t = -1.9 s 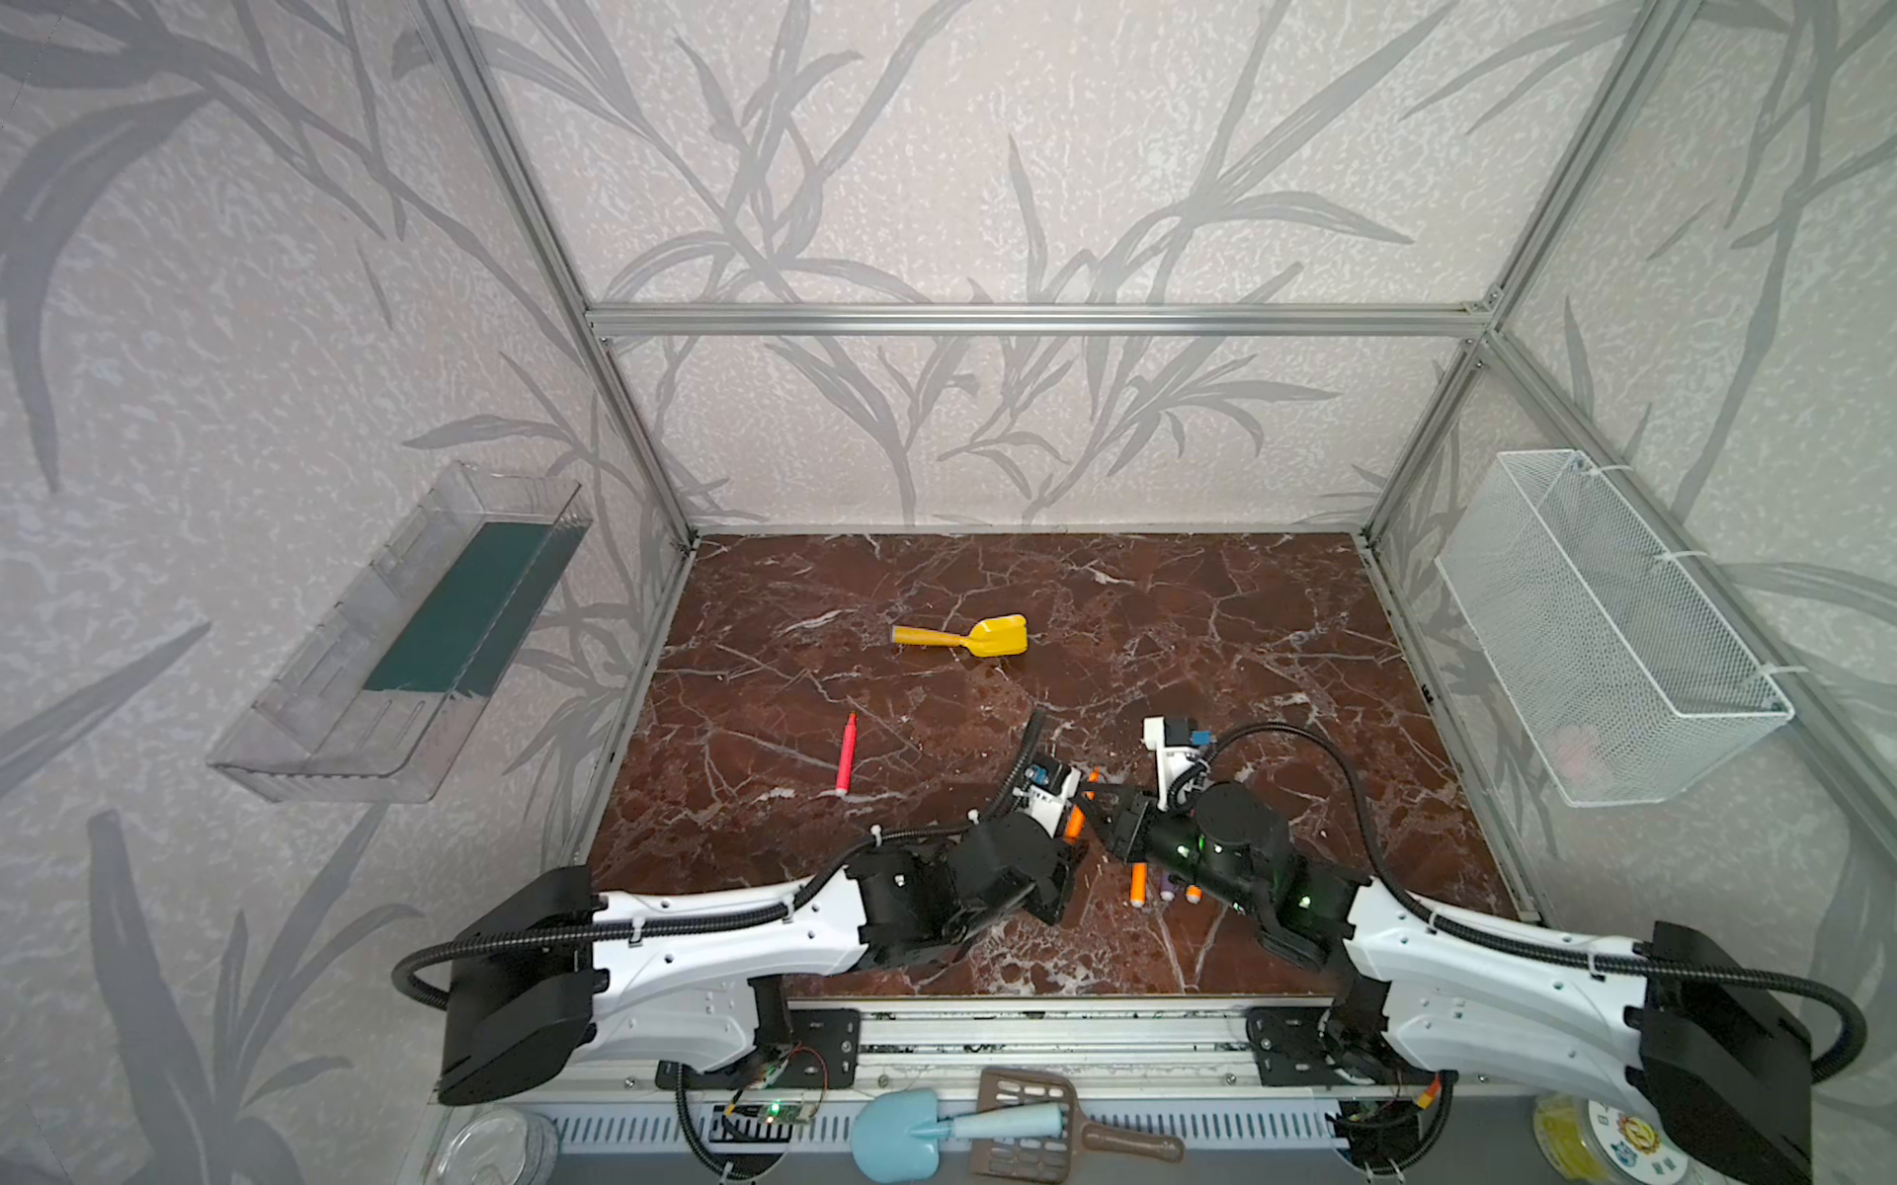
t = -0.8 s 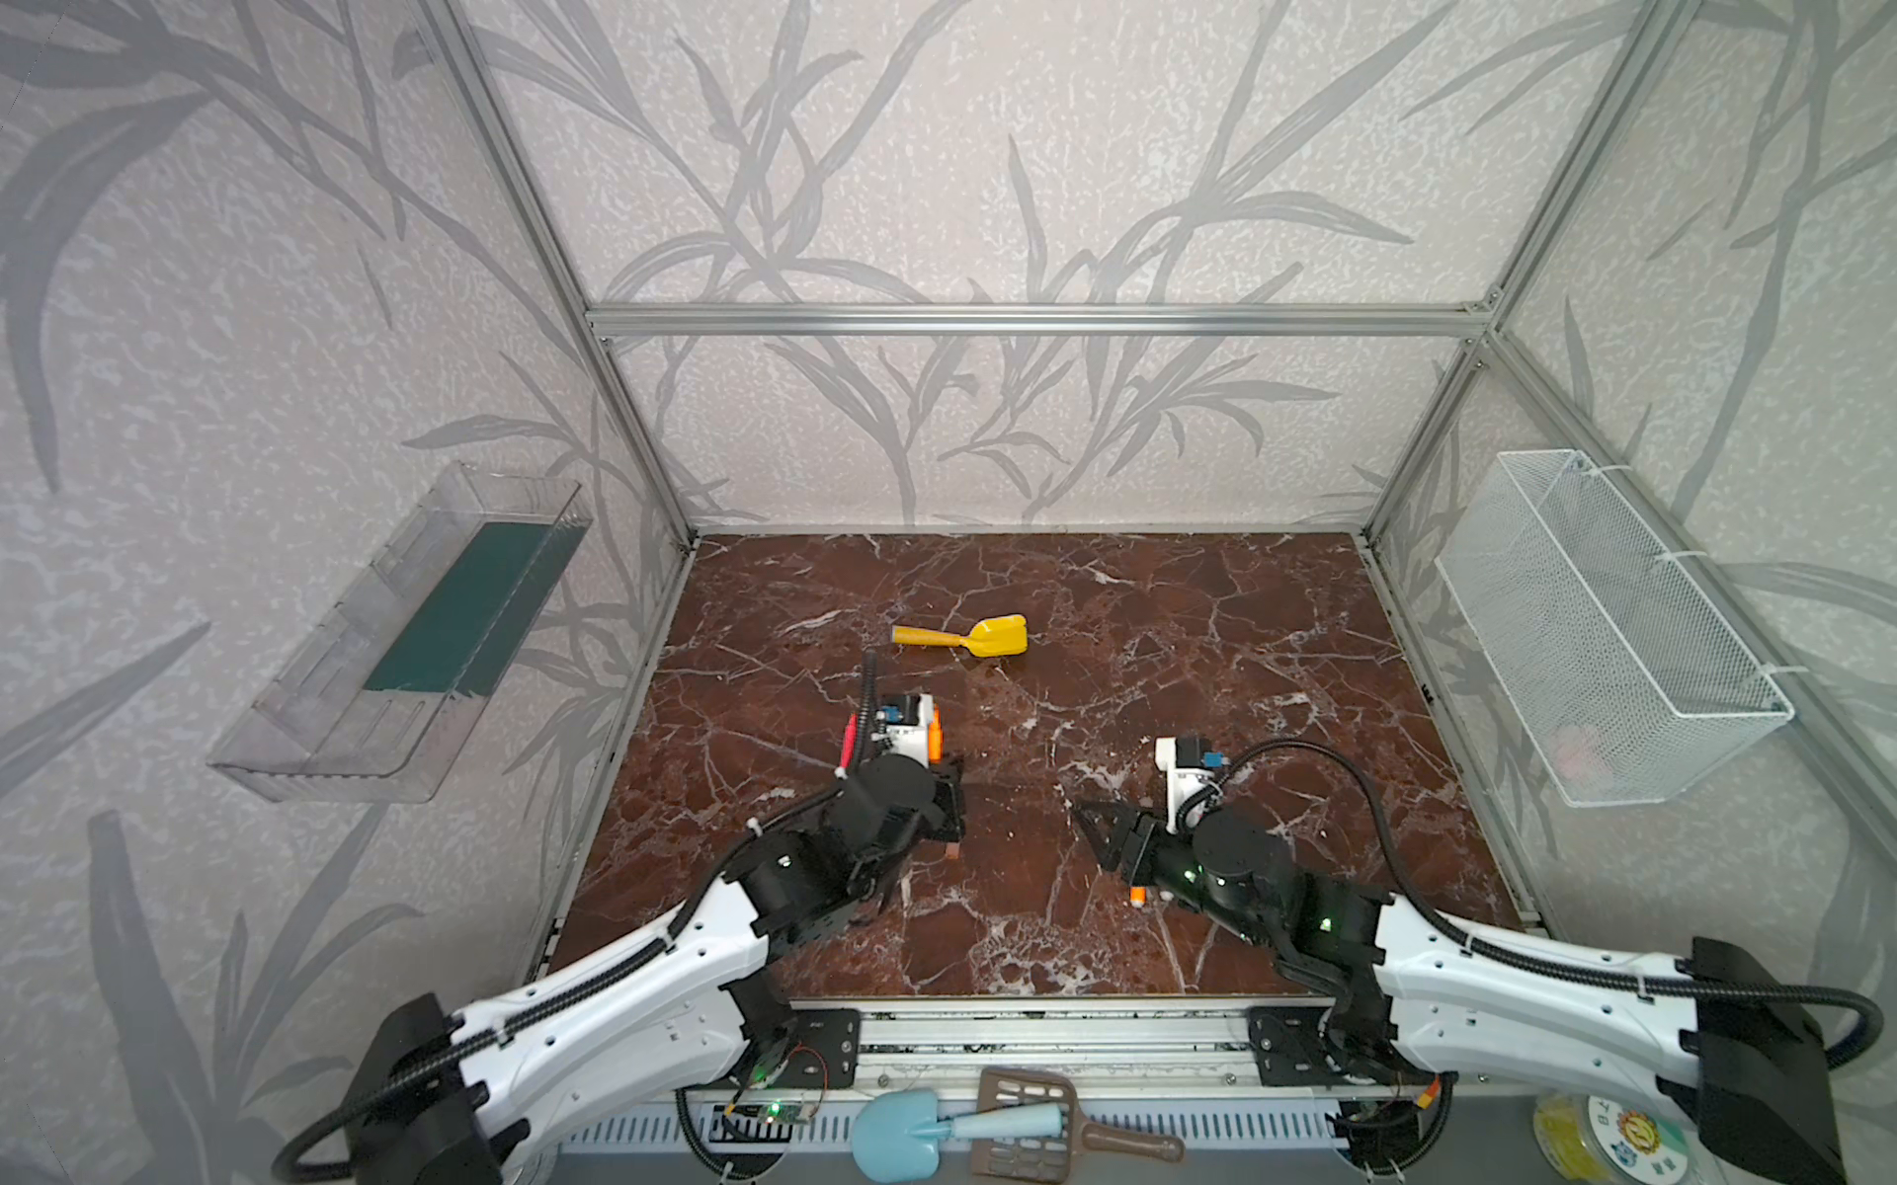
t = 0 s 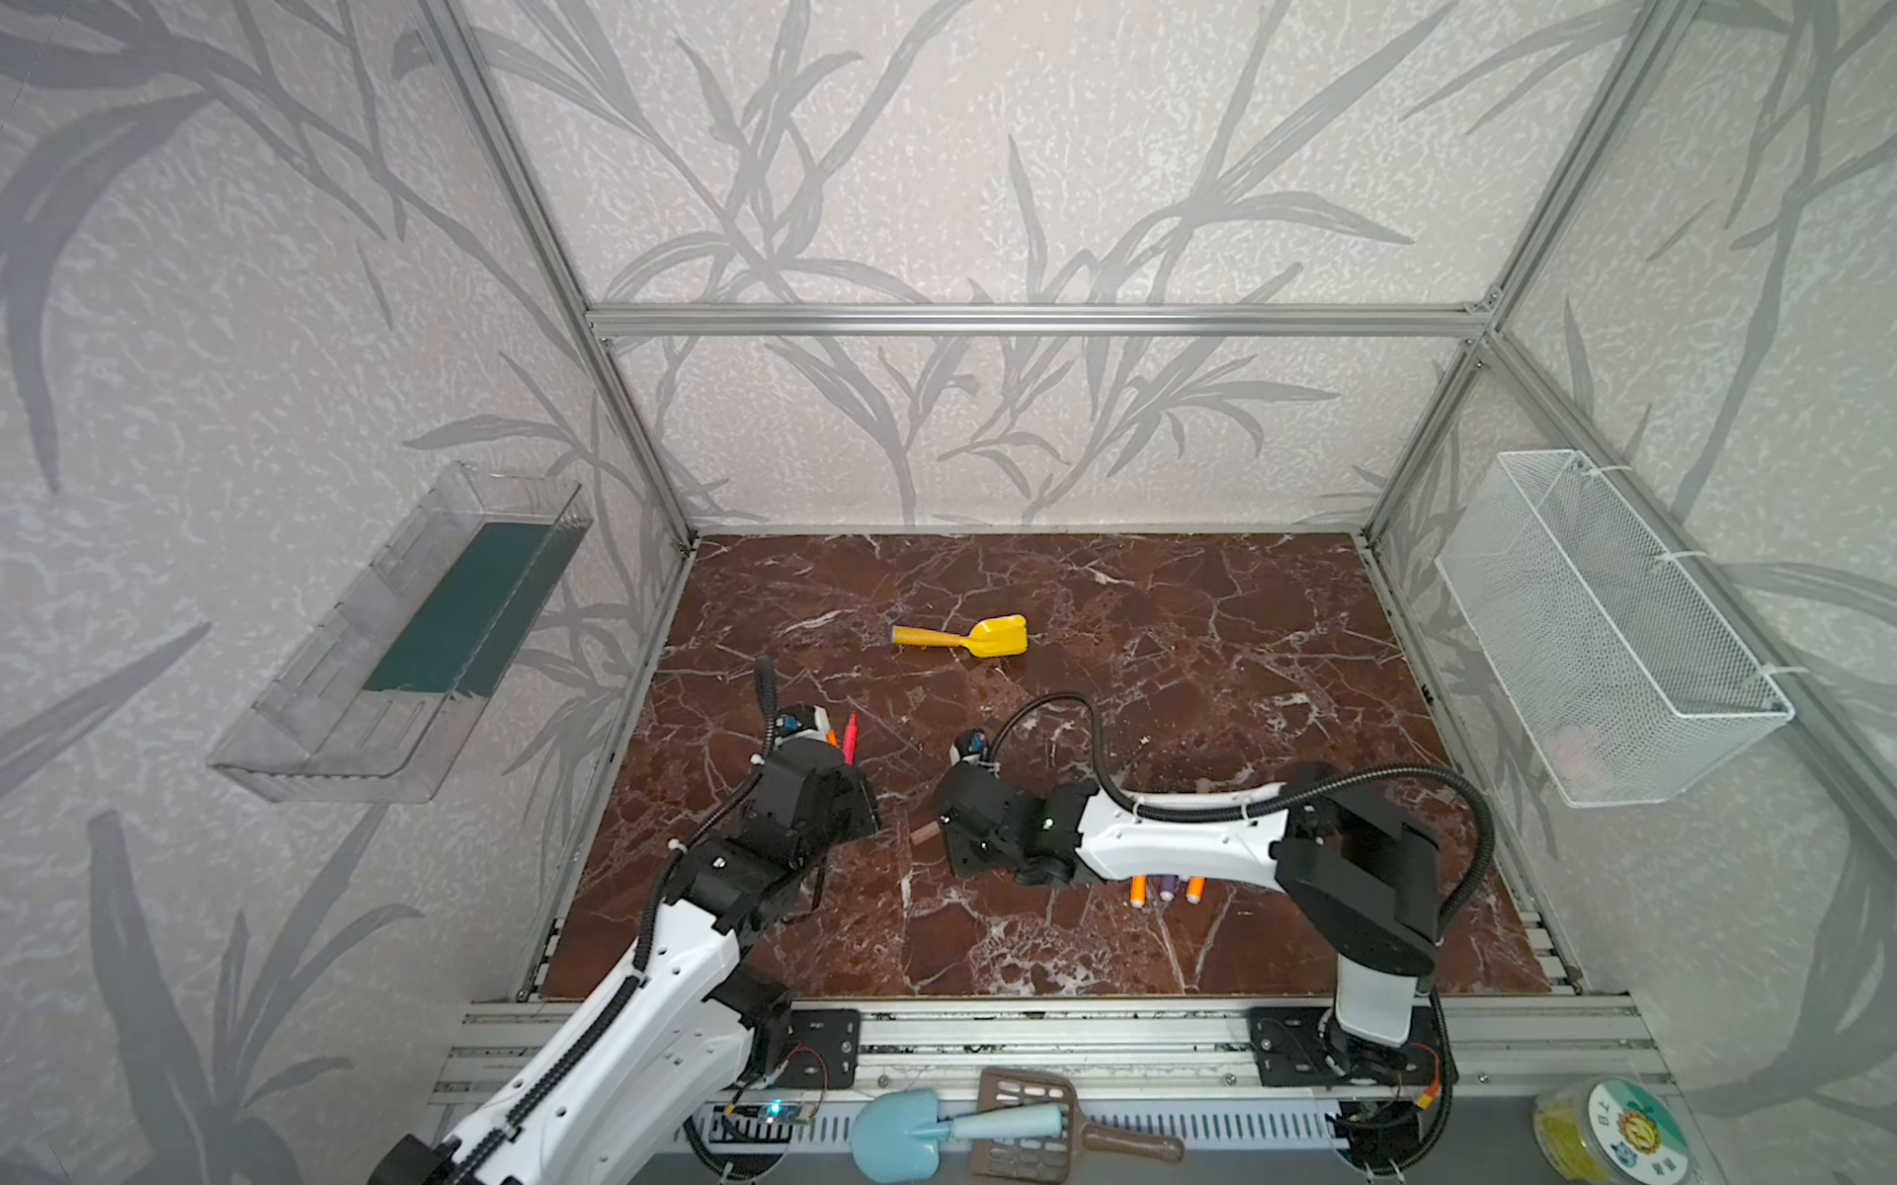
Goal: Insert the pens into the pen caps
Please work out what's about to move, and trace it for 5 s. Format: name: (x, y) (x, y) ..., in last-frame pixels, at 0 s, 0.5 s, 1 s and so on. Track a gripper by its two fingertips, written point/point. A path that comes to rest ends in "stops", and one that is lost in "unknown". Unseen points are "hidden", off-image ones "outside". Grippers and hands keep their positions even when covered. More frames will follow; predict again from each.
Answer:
orange pen: (833, 750) (836, 755) (841, 760) (918, 786) (1085, 845) (1127, 850) (1129, 847) (1129, 841) (1126, 838) (1128, 832) (1132, 820)
left gripper: (833, 776)/(860, 773) (836, 782)/(863, 779) (839, 786)/(866, 782) (912, 812)/(939, 812) (1073, 868)/(1100, 874) (1115, 871)/(1141, 880) (1118, 868)/(1144, 877) (1117, 865)/(1144, 874) (1114, 861)/(1141, 870) (1116, 857)/(1143, 866) (1124, 846)/(1151, 856)
right gripper: (940, 815)/(952, 838) (925, 832)/(948, 850) (930, 829)/(946, 842) (1001, 807)/(1008, 821) (1171, 766)/(1162, 781) (1169, 755)/(1158, 770) (1150, 753)/(1141, 768) (1147, 765)/(1138, 780) stops

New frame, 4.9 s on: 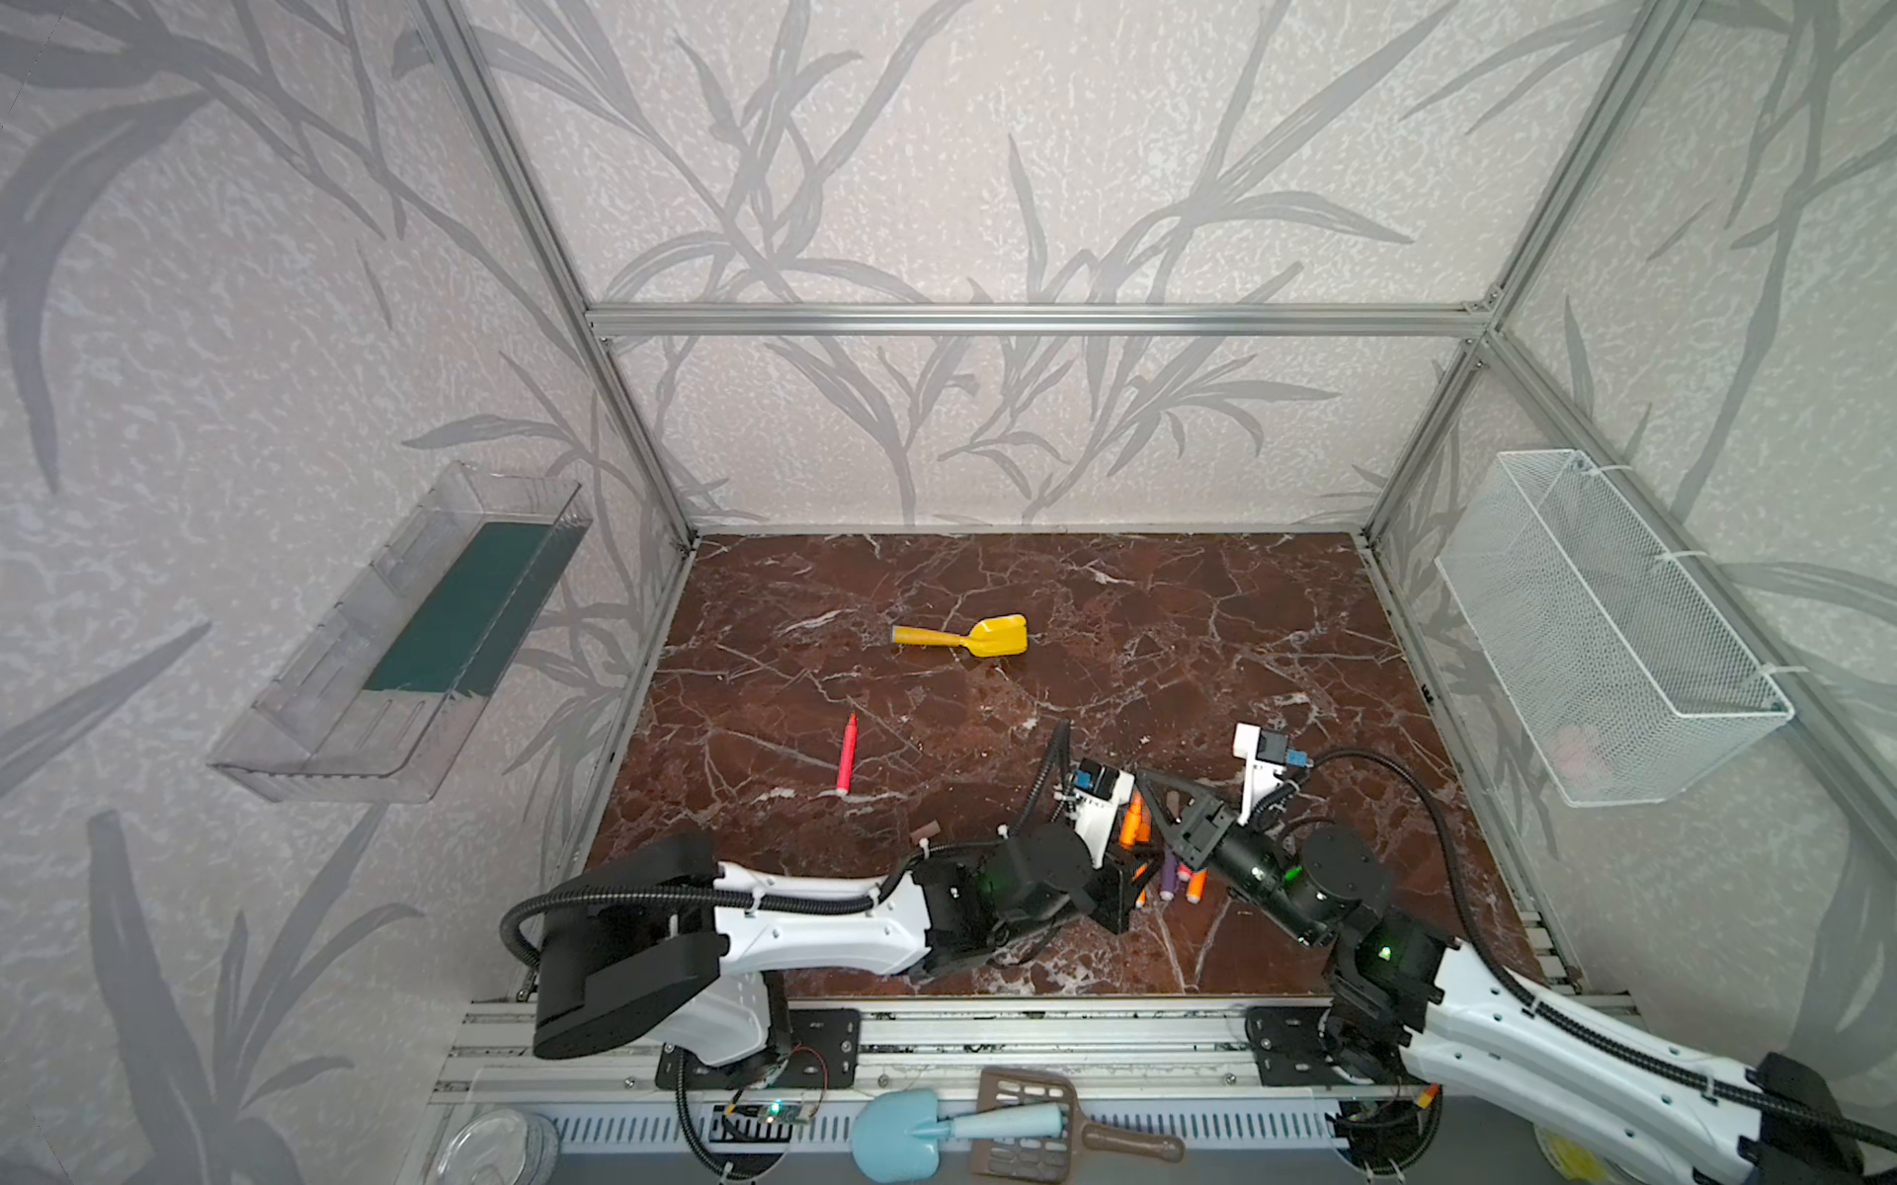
orange pen: (1132, 821) (1130, 817) (1122, 816) (1114, 811) (1112, 830) (1115, 834) (1118, 838) (1103, 832) (1085, 829) (1097, 844) (1090, 821)
left gripper: (1123, 847)/(1150, 856) (1125, 843)/(1154, 854) (1123, 840)/(1152, 849) (1115, 840)/(1144, 848) (1103, 855)/(1130, 865) (1106, 855)/(1131, 867) (1106, 859)/(1129, 871) (1091, 856)/(1114, 871) (1073, 850)/(1097, 865) (1082, 865)/(1106, 883) (1075, 849)/(1099, 863)
right gripper: (1144, 776)/(1135, 791) (1142, 774)/(1133, 789) (1141, 778)/(1132, 794) (1150, 782)/(1141, 808) (1123, 755)/(1112, 779) (1112, 756)/(1104, 780) (1106, 758)/(1100, 782) (1088, 758)/(1082, 782) (1082, 755)/(1076, 779) (1106, 770)/(1097, 794) (1107, 784)/(1095, 814)

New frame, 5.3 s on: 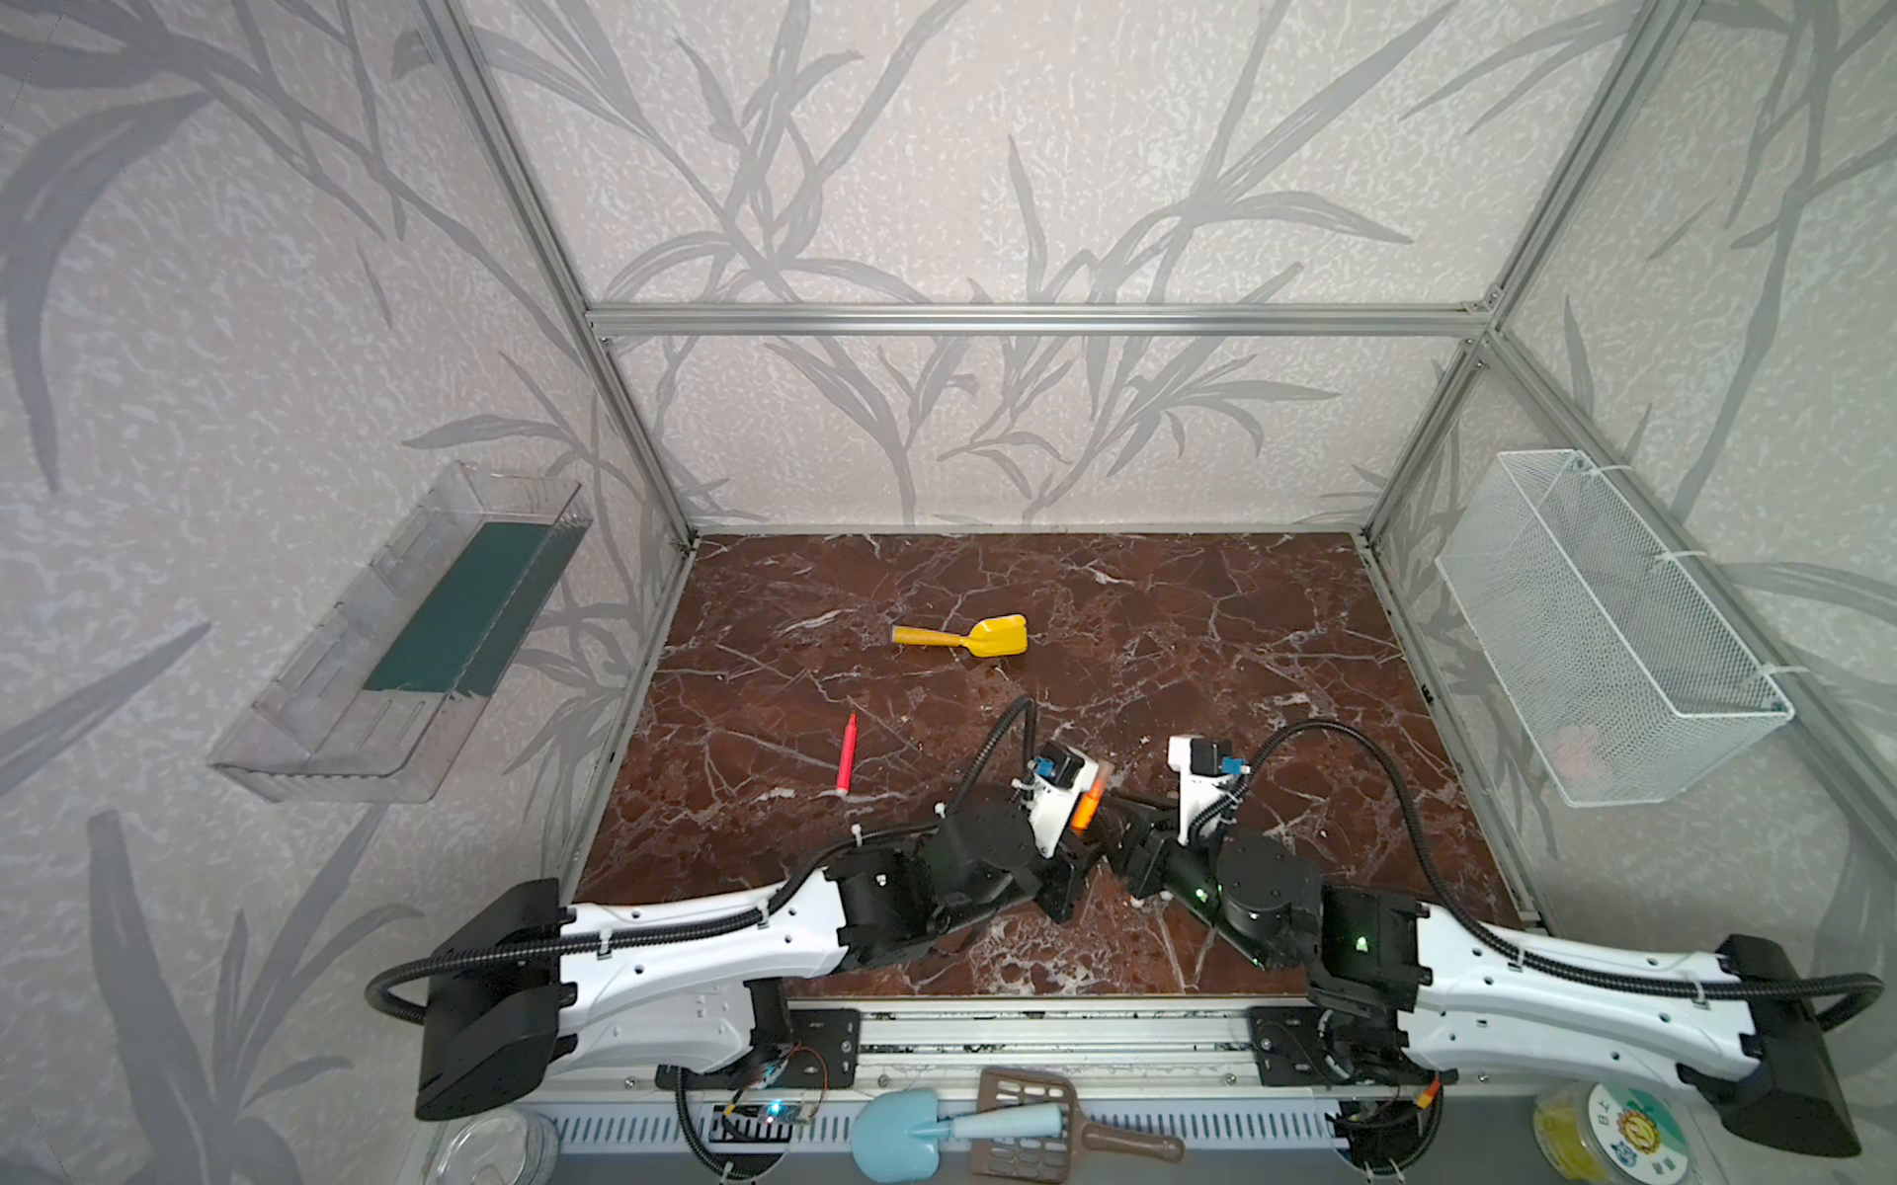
orange pen: (1085, 806) (1090, 810) (1097, 815) (1092, 825) (1096, 845) (1119, 866) stops
red pen: (848, 752) (848, 752) (848, 752) (848, 752) hidden hidden hidden hidden hidden (988, 766) (1040, 784)
translucent pink pen cap: (1100, 776) (1108, 779) (1114, 782) (1125, 784) hidden hidden (1129, 824) (1129, 821) (1129, 821) hidden hidden
left gripper: (1070, 838)/(1094, 850) (1074, 841)/(1098, 853) (1079, 844)/(1103, 856) (1026, 819)/(1056, 829) (911, 786)/(947, 791) (838, 770)/(874, 773) (838, 770)/(864, 773) (842, 764)/(860, 767) (856, 756)/(876, 759) (972, 801)/(993, 807) (1022, 819)/(1043, 827)
right gripper: (1109, 794)/(1094, 827) (1109, 797)/(1094, 824) (1109, 800)/(1094, 821) (1111, 798)/(1102, 816) (1106, 811)/(1111, 825) (1115, 825)/(1131, 832) (1123, 827)/(1143, 832) (1135, 800)/(1138, 826) (1133, 796)/(1137, 823) (1065, 788)/(1073, 814) (1075, 785)/(1076, 811)

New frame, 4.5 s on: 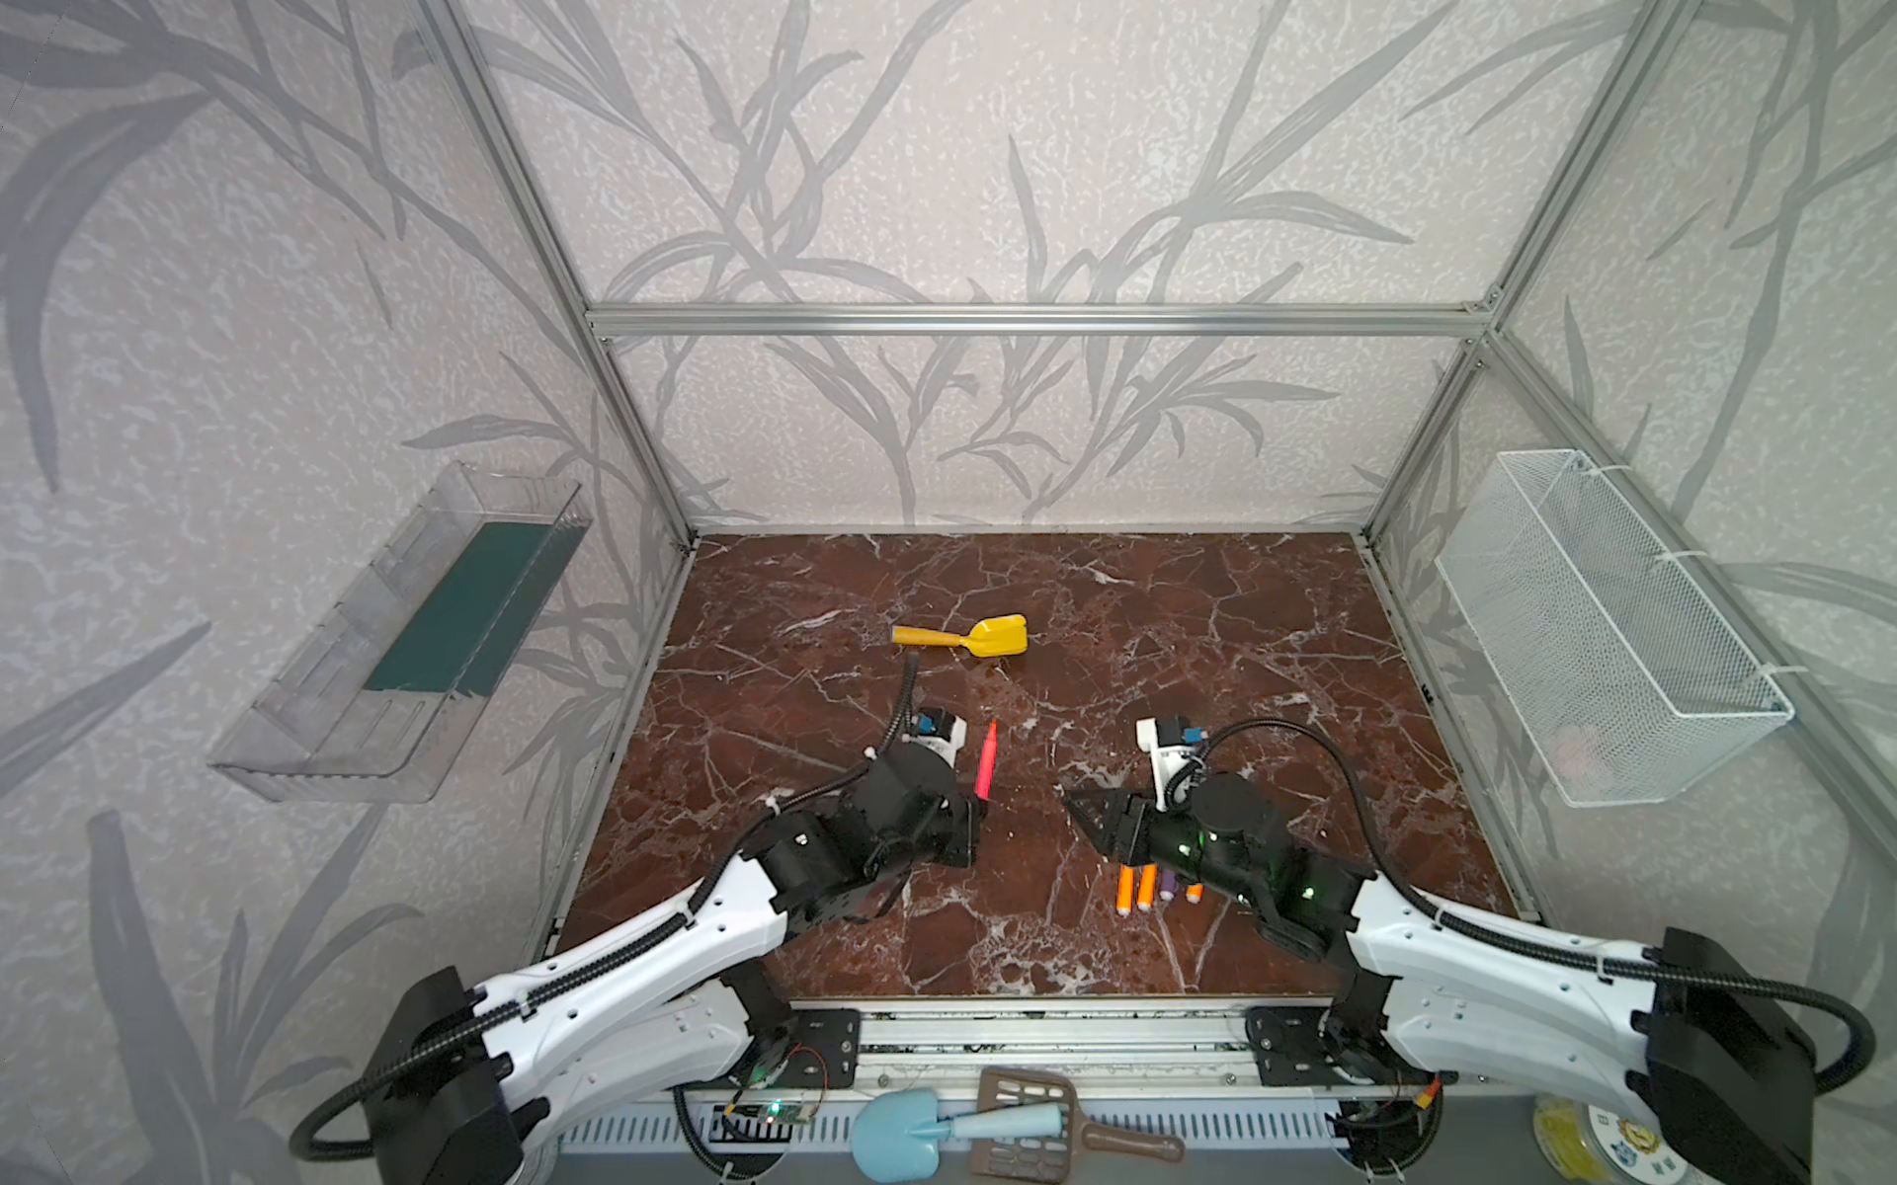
red pen: (984, 764) (1037, 782) (1079, 799) (1082, 809) (1079, 806) (1031, 781) (857, 739) (801, 752) stops
left gripper: (969, 800)/(990, 806) (1019, 818)/(1039, 826) (1059, 835)/(1079, 844) (1061, 844)/(1082, 853) (1061, 839)/(1082, 848) (1018, 811)/(1040, 817) (856, 770)/(880, 768) (802, 782)/(826, 777) stops
right gripper: (1064, 788)/(1073, 815) (1074, 785)/(1076, 811) (1082, 782)/(1079, 809) (1082, 779)/(1079, 809) (1082, 782)/(1079, 812) (1076, 792)/(1076, 821) (1017, 816)/(1028, 842) (941, 821)/(957, 845) (897, 817)/(918, 841) (900, 823)/(923, 841) (907, 829)/(928, 847)

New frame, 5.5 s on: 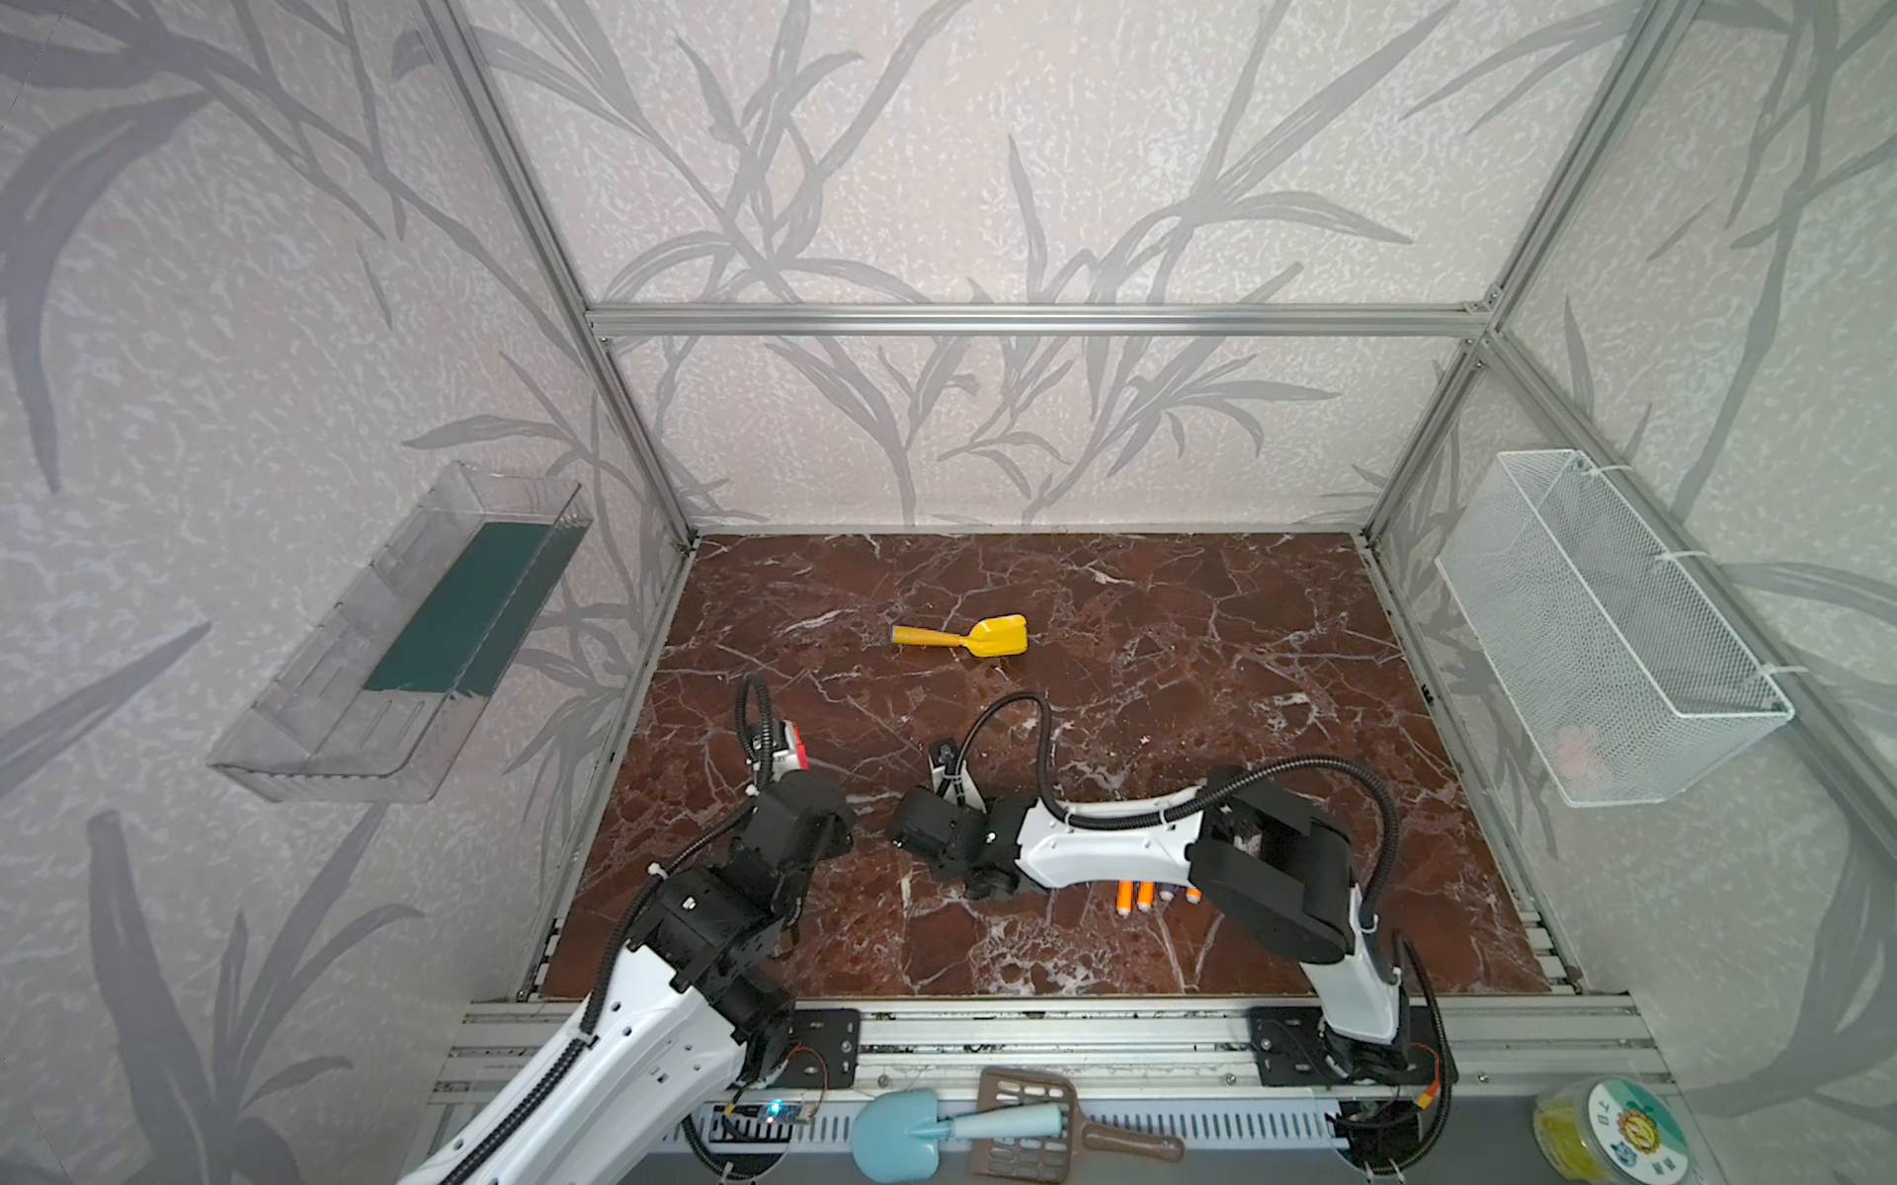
red pen: (797, 755) (797, 755) (799, 757) (892, 784) (1017, 817) (1090, 828) stops
left gripper: (797, 785)/(821, 779) (797, 785)/(821, 779) (799, 787)/(823, 781) (885, 814)/(910, 813) (1002, 846)/(1028, 852) (1075, 855)/(1099, 864) stops
right gripper: (904, 827)/(925, 841) (904, 820)/(923, 835) (906, 818)/(924, 832) (985, 804)/(994, 820) (1086, 785)/(1082, 802) (1122, 769)/(1113, 784) stops

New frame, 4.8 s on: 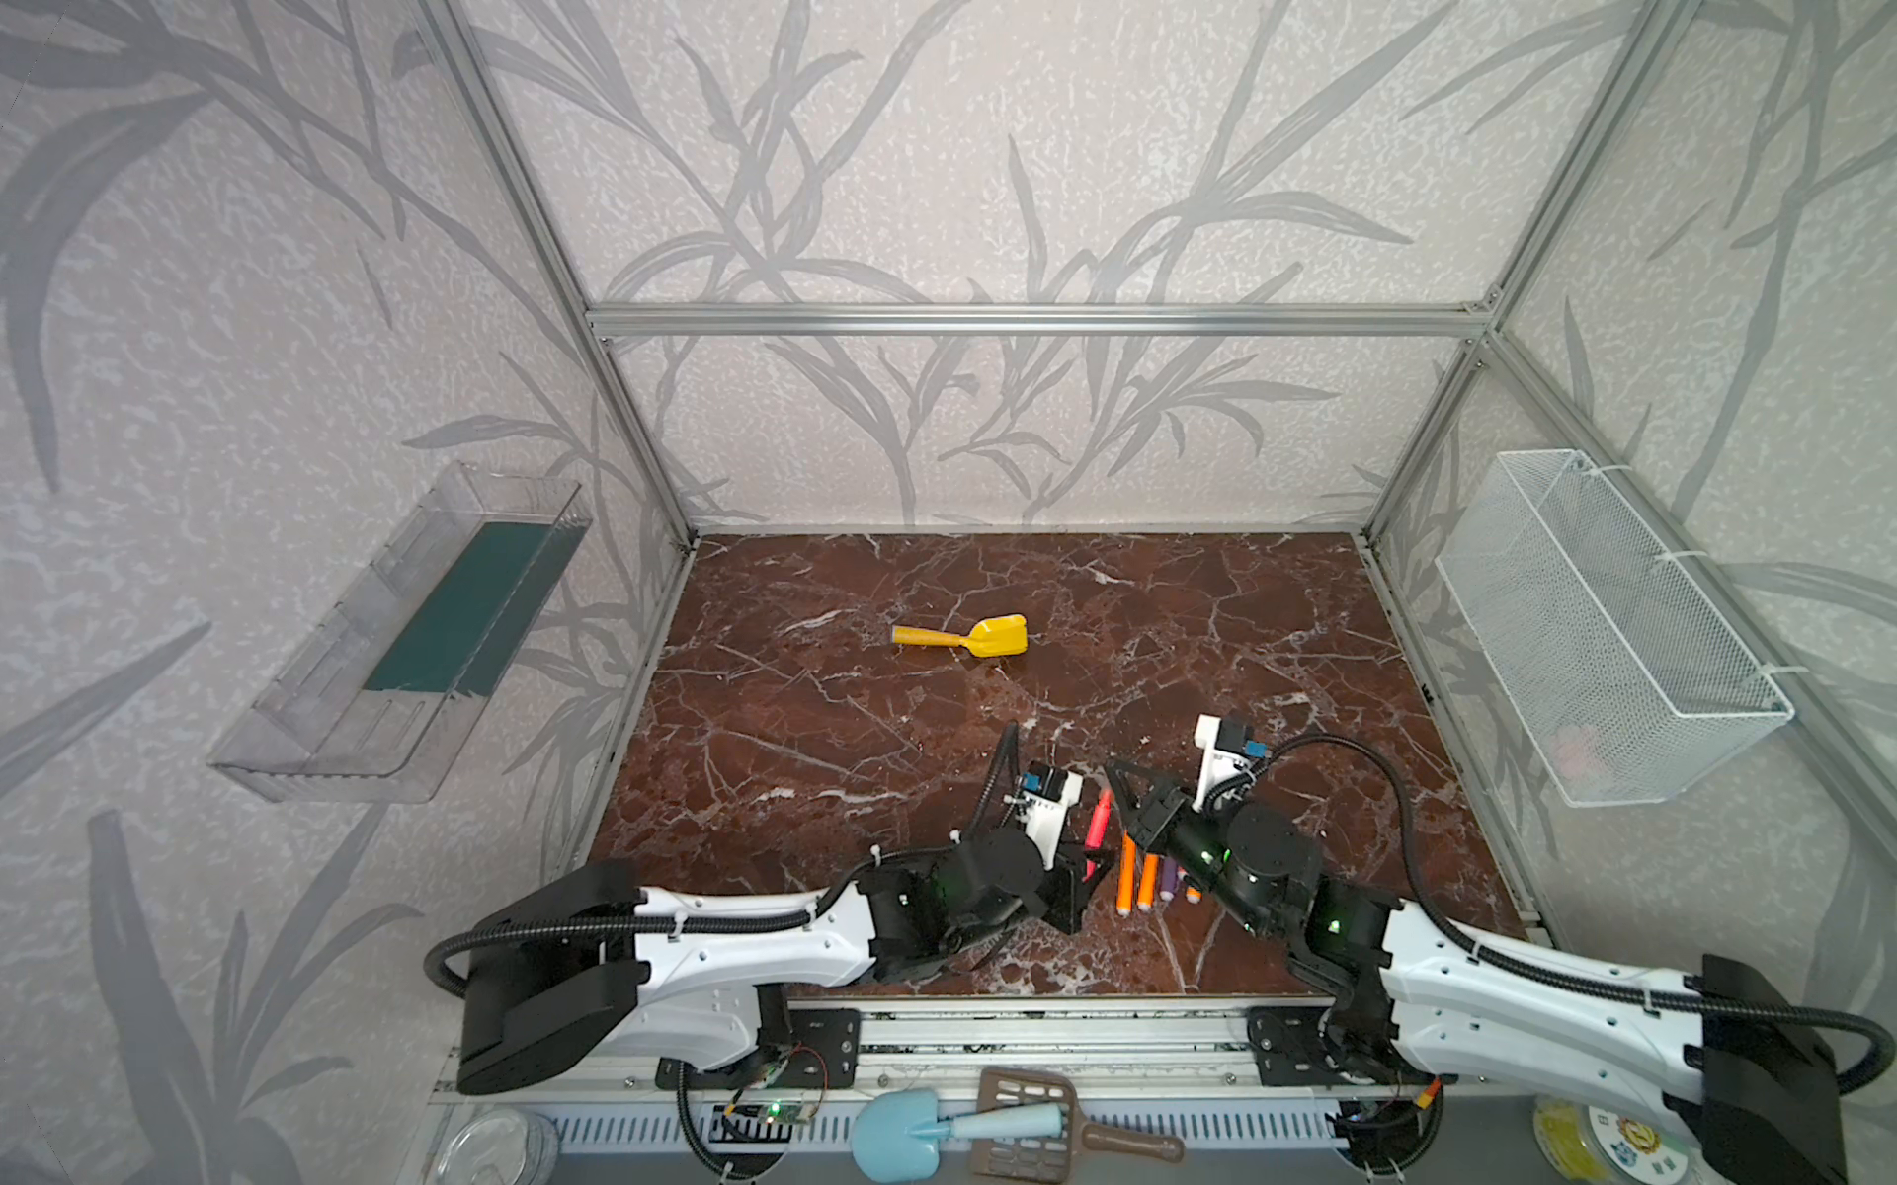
right gripper: (1114, 761)/(1106, 776) (1111, 764)/(1103, 779) (1126, 750)/(1115, 771) (1128, 740)/(1117, 764) (1120, 735)/(1111, 759) (1109, 742)/(1100, 765) (1113, 756)/(1104, 780) (1104, 761)/(1095, 788) (1126, 773)/(1114, 800) (1126, 804)/(1109, 826) (1123, 806)/(1109, 824)

